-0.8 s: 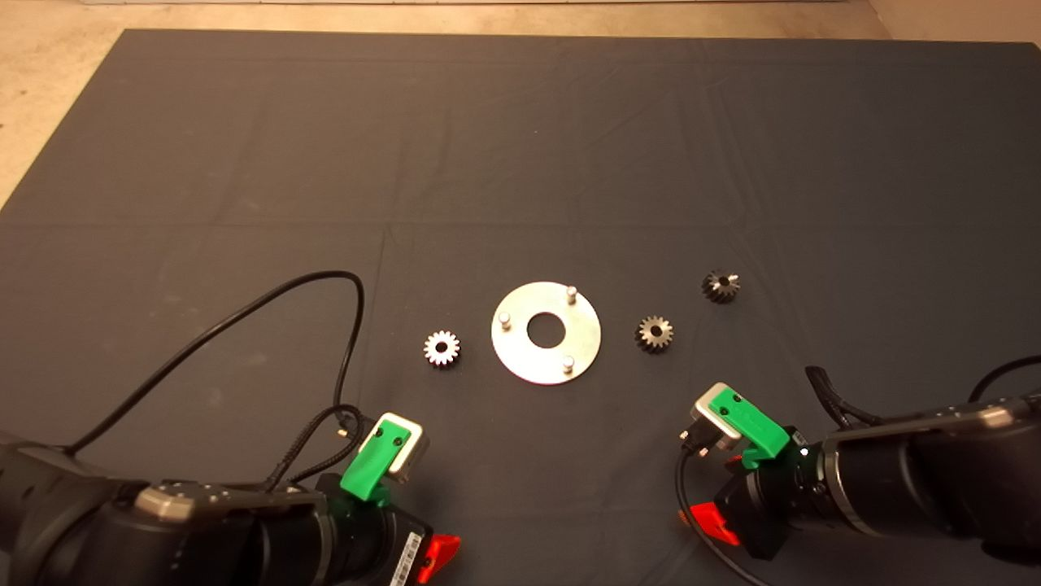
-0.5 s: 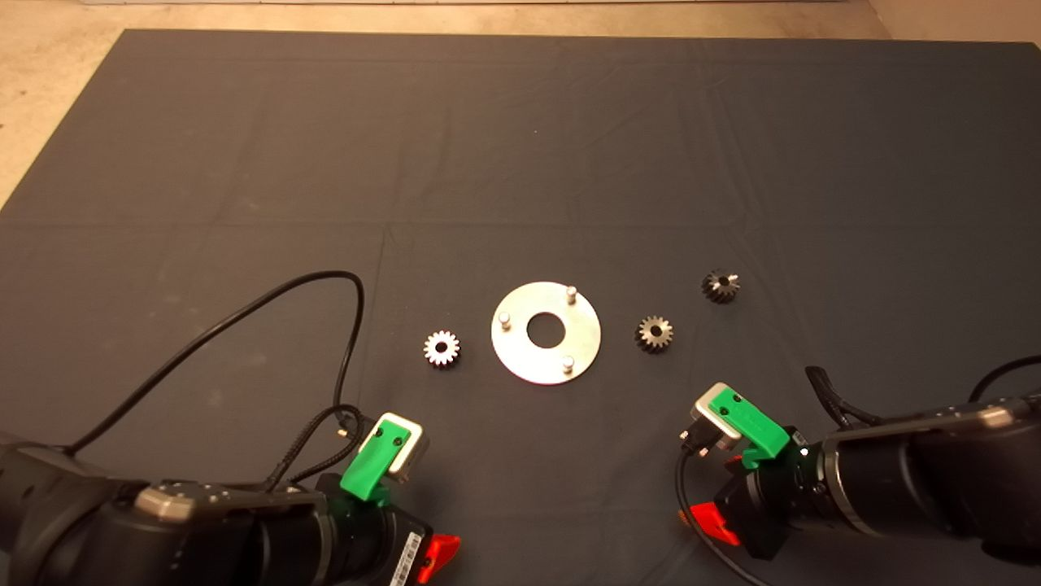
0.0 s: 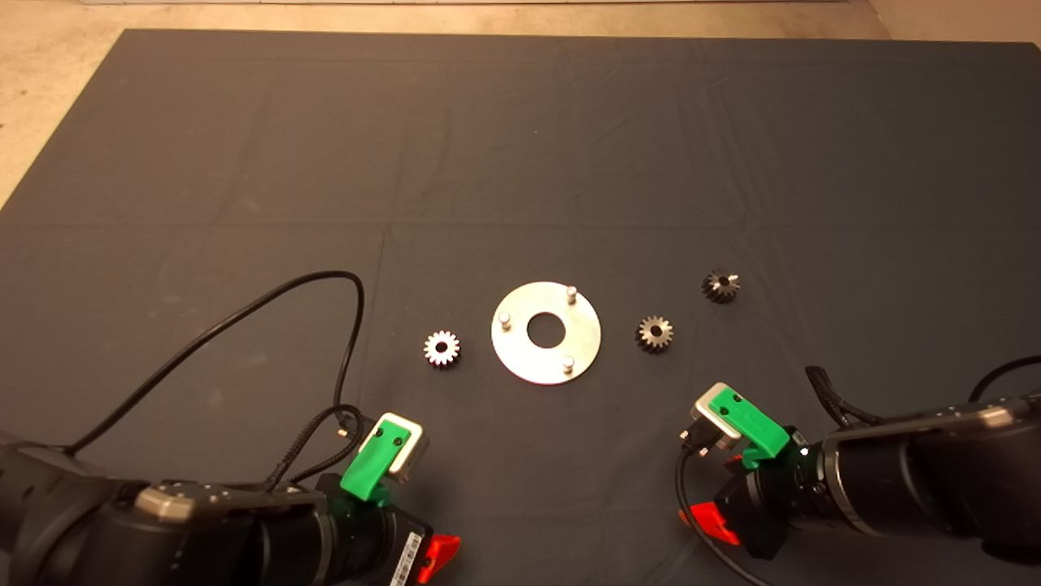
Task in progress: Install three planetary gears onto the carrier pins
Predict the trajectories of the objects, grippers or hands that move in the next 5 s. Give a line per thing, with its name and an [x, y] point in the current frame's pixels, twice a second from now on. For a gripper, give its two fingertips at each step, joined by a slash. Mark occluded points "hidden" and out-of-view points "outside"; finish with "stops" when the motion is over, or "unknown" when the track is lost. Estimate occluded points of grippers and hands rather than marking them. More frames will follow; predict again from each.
robot's left gripper: [383, 507]/[448, 540] [392, 508]/[457, 543] [400, 509]/[465, 545] stops
robot's right gripper: [687, 512]/[727, 471] [692, 451]/[732, 410] [697, 406]/[737, 368] [694, 382]/[733, 348] [668, 365]/[708, 333] [651, 357]/[690, 328] [629, 354]/[667, 327] [631, 351]/[667, 324] [636, 348]/[664, 326] [640, 345]/[663, 326] [643, 343]/[662, 327]

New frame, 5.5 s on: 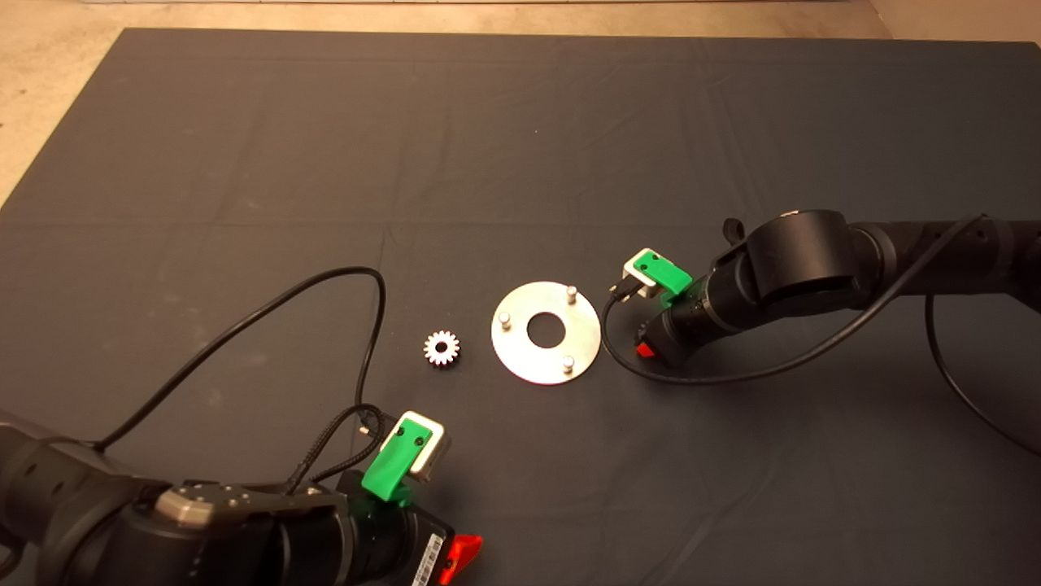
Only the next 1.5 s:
dark metal planetary gear: [652, 335] [649, 361] [612, 364] [594, 363]
robot's right gripper: [644, 346]/[661, 331] [643, 372]/[658, 355] [609, 375]/[623, 354] [580, 375]/[594, 354]

